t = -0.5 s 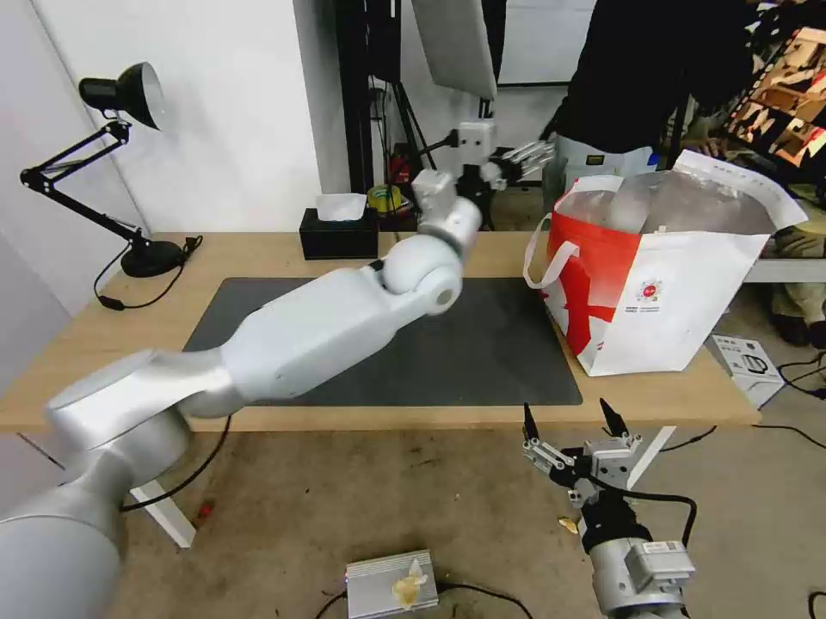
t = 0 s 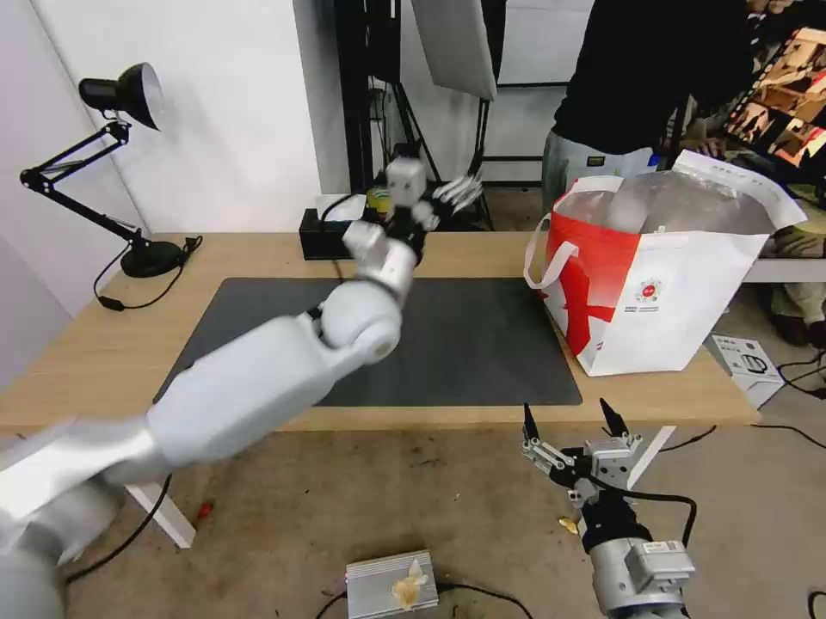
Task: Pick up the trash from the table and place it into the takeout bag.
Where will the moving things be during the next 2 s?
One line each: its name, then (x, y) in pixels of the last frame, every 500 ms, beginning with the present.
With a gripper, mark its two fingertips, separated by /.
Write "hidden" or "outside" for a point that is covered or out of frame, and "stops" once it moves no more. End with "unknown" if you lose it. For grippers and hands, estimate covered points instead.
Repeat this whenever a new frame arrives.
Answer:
robot's left gripper: (411, 151)/(475, 159) (314, 220)/(379, 226) (260, 289)/(332, 292) (240, 359)/(320, 359) (250, 430)/(329, 424)

